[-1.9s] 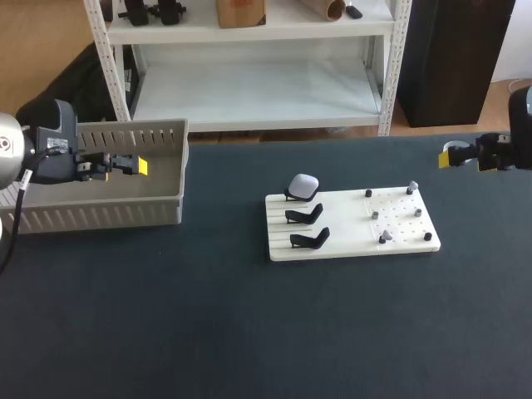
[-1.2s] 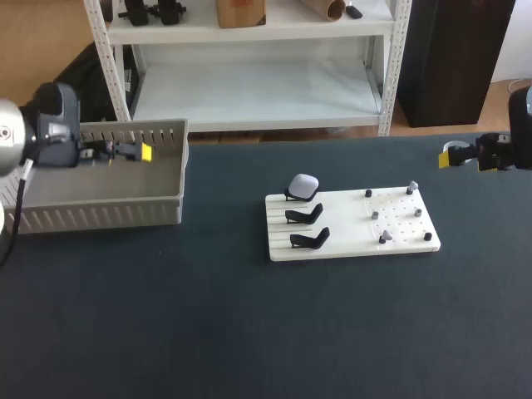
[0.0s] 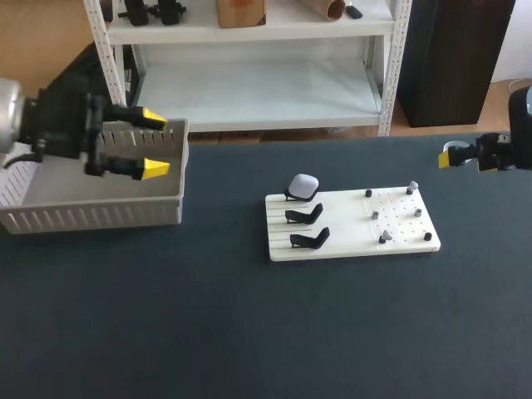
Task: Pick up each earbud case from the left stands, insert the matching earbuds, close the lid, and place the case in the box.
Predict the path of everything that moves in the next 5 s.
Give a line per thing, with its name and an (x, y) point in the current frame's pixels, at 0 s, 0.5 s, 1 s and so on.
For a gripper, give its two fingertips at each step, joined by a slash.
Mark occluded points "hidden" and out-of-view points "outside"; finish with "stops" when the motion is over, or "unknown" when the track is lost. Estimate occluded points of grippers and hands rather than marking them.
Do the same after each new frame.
robot's left gripper: (166, 126)/(168, 166) (220, 140)/(220, 175) (250, 150)/(252, 182) (251, 149)/(253, 181) (258, 155)/(264, 185) (273, 172)/(279, 192) (286, 175)/(291, 194) (297, 178)/(302, 195) (303, 185)/(307, 198) (305, 187)/(308, 198) (305, 189)/(307, 196)

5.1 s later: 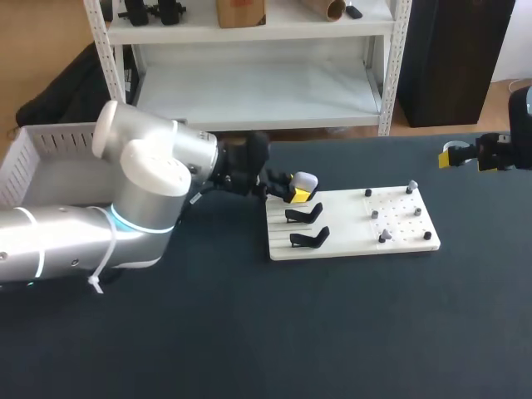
lavender earbud case: (303, 185) (298, 171) (305, 150) (315, 143) (318, 149) (316, 150) (308, 144) (301, 137) (296, 130) (294, 124) (294, 126)
robot's left gripper: (305, 189)/(307, 196) (304, 177)/(305, 184) (306, 153)/(306, 162) (318, 143)/(318, 153) (323, 153)/(322, 163) (324, 158)/(323, 168) (320, 153)/(319, 161) (306, 142)/(306, 150) (304, 135)/(304, 141) stops
robot's right gripper: (443, 163)/(479, 166) (443, 163)/(479, 166) (402, 166)/(438, 166) (340, 175)/(377, 174) (331, 169)/(367, 169) (331, 162)/(367, 162) (348, 154)/(383, 147) (380, 166)/(418, 154) (393, 187)/(432, 173) (406, 191)/(445, 173) (412, 192)/(431, 181)

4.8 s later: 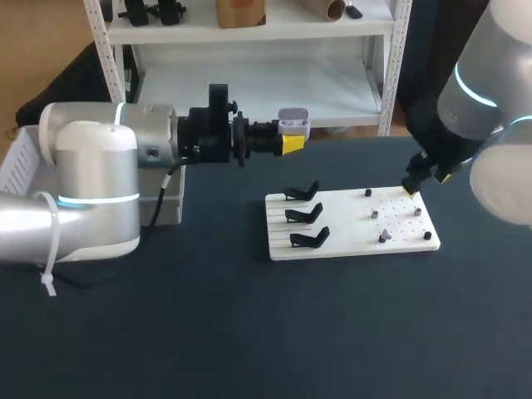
lavender earbud: hidden (412, 186) hidden hidden hidden hidden hidden hidden (415, 175) (392, 157) (375, 145)
robot's right gripper: (411, 194)/(439, 179) (407, 191)/(426, 180) (408, 192)/(423, 183) (409, 194)/(423, 187) (409, 193)/(423, 187) (410, 191)/(421, 186) (410, 194)/(422, 190) (411, 193)/(420, 189) (413, 181)/(421, 178) (392, 156)/(400, 153) (363, 145)/(371, 141)

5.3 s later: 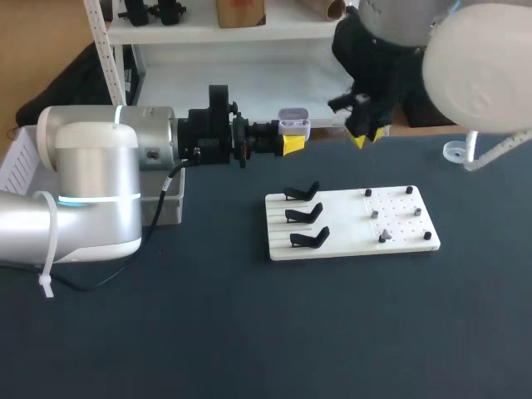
lavender earbud: (366, 140) (319, 117) (312, 121) (305, 121) (298, 106) (297, 111) (297, 116) (297, 120) (298, 122) stops
robot's right gripper: (360, 141)/(369, 138) (315, 122)/(326, 122) (311, 115)/(321, 118) (303, 124)/(312, 128) (294, 109)/(304, 112) (296, 113)/(305, 116) (297, 118)/(305, 121) (297, 121)/(305, 124) (293, 124)/(308, 129) (292, 117)/(317, 127) (312, 152)/(360, 173)

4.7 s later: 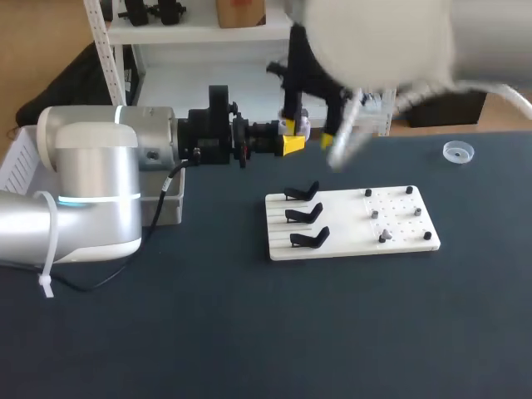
robot's right gripper: (301, 137)/(326, 146) (320, 154)/(374, 180) (363, 207)/(416, 230) (369, 223)/(418, 243) (370, 236)/(408, 252) (379, 237)/(401, 245) (377, 238)/(396, 245) (382, 241)/(397, 247) (378, 241)/(393, 246) stops

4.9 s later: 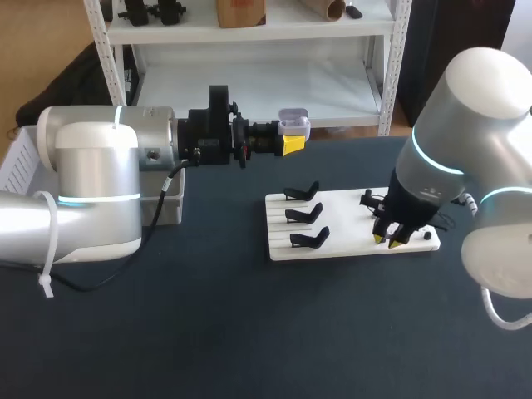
lavender earbud: (387, 235) (364, 195) (342, 156) (320, 123) (302, 118) (293, 116) (292, 117) (291, 120) (290, 123) stops
robot's right gripper: (382, 241)/(391, 244) (384, 234)/(393, 237) (355, 187)/(364, 187) (311, 121)/(320, 119) (292, 117)/(301, 114) (288, 120)/(297, 117) (287, 119)/(296, 117) (286, 122)/(295, 121) (285, 128)/(294, 126) (281, 128)/(295, 125) (281, 127)/(295, 123)

